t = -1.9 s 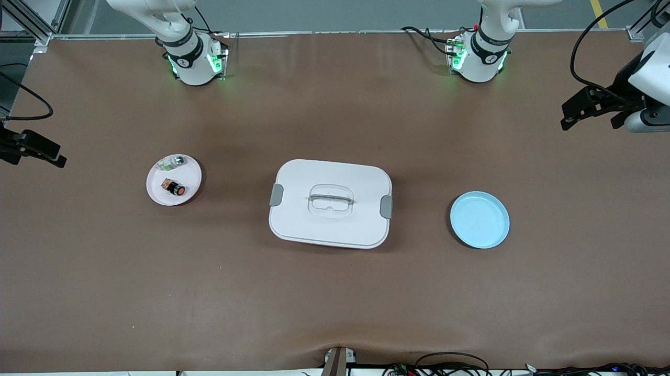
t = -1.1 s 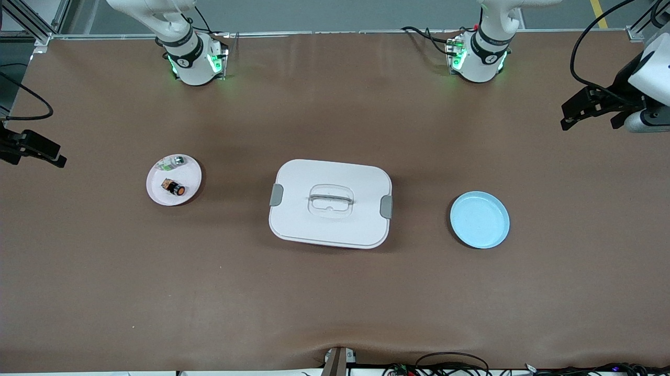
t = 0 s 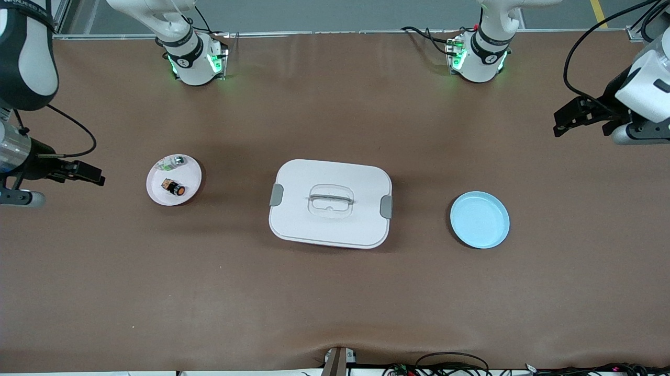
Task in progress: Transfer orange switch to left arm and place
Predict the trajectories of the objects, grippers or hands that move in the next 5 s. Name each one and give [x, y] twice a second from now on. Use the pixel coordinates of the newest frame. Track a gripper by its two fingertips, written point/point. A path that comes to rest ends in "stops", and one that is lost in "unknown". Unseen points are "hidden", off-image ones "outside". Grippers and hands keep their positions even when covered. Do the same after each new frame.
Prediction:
robot's right gripper: [66, 179]/[102, 182] [86, 177]/[119, 180] [104, 165]/[133, 174] [122, 167]/[148, 177] [134, 173]/[159, 183] [145, 182]/[169, 192] [151, 182]/[174, 192] [155, 182]/[178, 192] stops

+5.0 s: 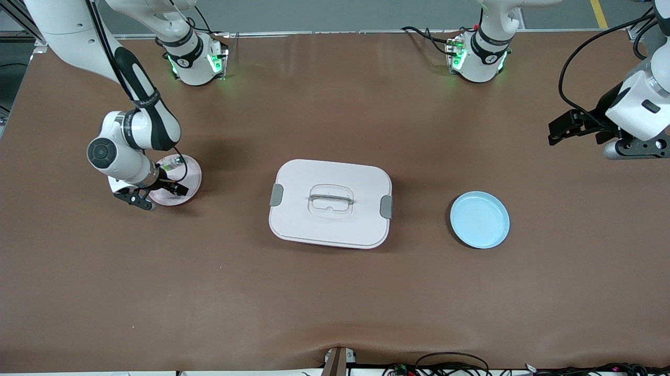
orange and black switch: [174, 187] [174, 187] [172, 188] [174, 183] [177, 177] [180, 171] [208, 159] [247, 148] [292, 142] [332, 141] [352, 143]
robot's left gripper: [552, 142]/[595, 141] [552, 142]/[595, 141] [554, 142]/[597, 141] [558, 151]/[602, 150] [560, 161]/[605, 160] [560, 161]/[605, 160] [561, 157]/[603, 155] [534, 132]/[570, 136] [477, 124]/[509, 136] [412, 132]/[444, 149] [385, 138]/[415, 154]
robot's right gripper: [161, 183]/[183, 192] [164, 185]/[181, 193] [163, 187]/[180, 194] [158, 185]/[174, 193] [166, 173]/[180, 184] [178, 165]/[190, 177] [206, 154]/[217, 170] [244, 144]/[253, 164] [298, 135]/[305, 157] [334, 137]/[339, 160] [359, 141]/[363, 164]

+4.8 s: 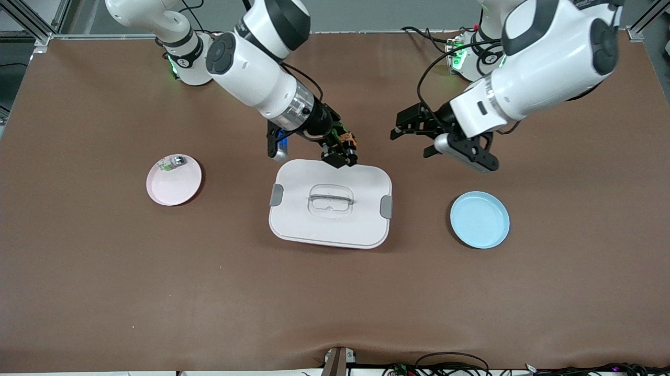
orange and black switch: [348, 142] [357, 144] [362, 144] [362, 144] [362, 144] [362, 145] [362, 145] [363, 147] [370, 154] [379, 162] [421, 174]
robot's left gripper: [392, 136]/[423, 153] [380, 138]/[406, 152] [373, 143]/[394, 156] [361, 141]/[382, 155] [361, 142]/[380, 157] [349, 151]/[367, 164] [349, 154]/[361, 163] [350, 154]/[360, 161] [350, 154]/[360, 161] [363, 161]/[374, 167] [405, 172]/[416, 179]
robot's right gripper: [350, 140]/[354, 163] [365, 142]/[367, 164] [365, 142]/[368, 164] [365, 142]/[368, 165] [365, 142]/[368, 165] [366, 142]/[368, 165] [366, 142]/[368, 165] [367, 142]/[369, 165] [367, 142]/[369, 165] [364, 139]/[367, 169] [357, 142]/[363, 171]

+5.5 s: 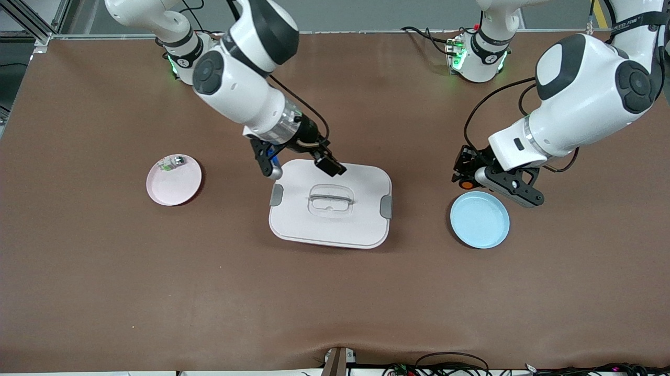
orange and black switch: [466, 181] [474, 186] [481, 192] [488, 198] [481, 202] [476, 206] [477, 210] [478, 214] stops
robot's left gripper: [453, 179]/[466, 186] [471, 183]/[484, 192] [481, 182]/[489, 194] [482, 186]/[487, 198] [473, 190]/[477, 202] [476, 199]/[479, 211] [476, 207]/[478, 218] [476, 213]/[478, 223] [474, 211]/[476, 228] [474, 206]/[483, 234] [483, 202]/[502, 230]
robot's right gripper: [327, 146]/[343, 171] [268, 152]/[293, 167] [201, 167]/[231, 173] [150, 184]/[180, 183] [123, 188]/[154, 185] [110, 191]/[142, 188] [93, 185]/[127, 182] [80, 166]/[116, 162] [54, 138]/[95, 134] [34, 136]/[78, 133] [31, 138]/[75, 136]

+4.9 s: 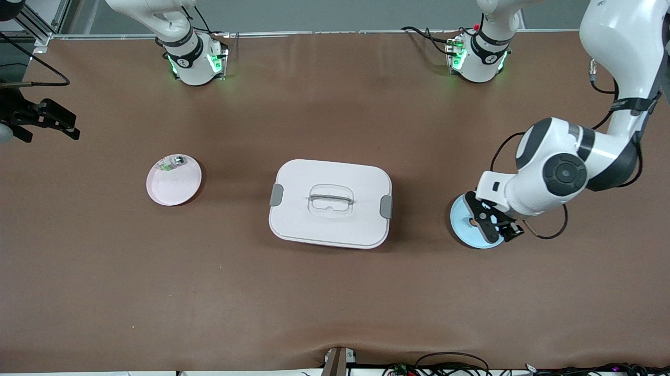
robot's left gripper: [480, 202]/[497, 231] [498, 201]/[530, 224] [504, 184]/[545, 194] [508, 178]/[549, 177] [513, 176]/[555, 174] [528, 177]/[569, 171] [583, 167]/[619, 158] [586, 151]/[630, 150] [597, 127]/[643, 128] [574, 122]/[621, 128] [561, 121]/[608, 128]
robot's right gripper: [33, 139]/[76, 136] [21, 139]/[65, 138] [15, 140]/[59, 139] [12, 139]/[58, 139] [6, 138]/[53, 138] stops

